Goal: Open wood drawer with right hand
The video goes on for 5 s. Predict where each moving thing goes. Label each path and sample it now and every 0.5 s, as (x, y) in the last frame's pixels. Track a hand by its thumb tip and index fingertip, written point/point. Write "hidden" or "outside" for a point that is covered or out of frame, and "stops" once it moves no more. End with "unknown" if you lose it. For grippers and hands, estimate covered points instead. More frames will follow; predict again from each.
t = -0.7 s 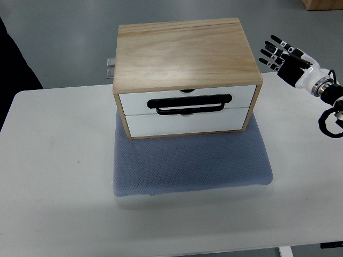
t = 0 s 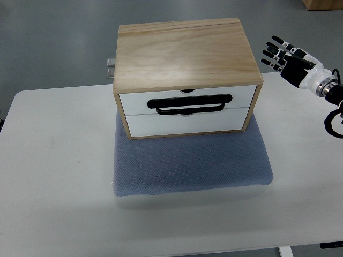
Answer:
white-fronted wooden drawer with black handle: (188, 100) (188, 100) (188, 100) (188, 100) (188, 100) (188, 100) (188, 100) (188, 100) (188, 100) (187, 103) (186, 108)
black and white robot hand: (285, 57)/(273, 37) (290, 62)/(284, 38) (294, 68)/(294, 39) (299, 74)/(304, 40) (264, 106)/(245, 65) (230, 139)/(185, 91) (213, 140)/(171, 97) (211, 137)/(173, 100) (212, 138)/(175, 103) (211, 144)/(173, 109) (208, 154)/(167, 119)

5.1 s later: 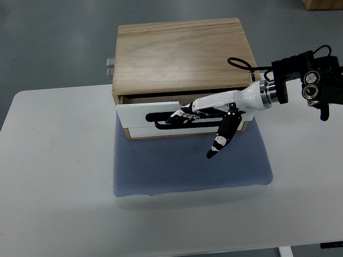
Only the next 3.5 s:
black and white robot hand: (208, 157)/(166, 123) (209, 164)/(164, 129) (210, 167)/(164, 131) (212, 163)/(166, 126) (239, 99)/(201, 68) (266, 32)/(238, 6) (312, 24)/(304, 3) (295, 48)/(286, 33)

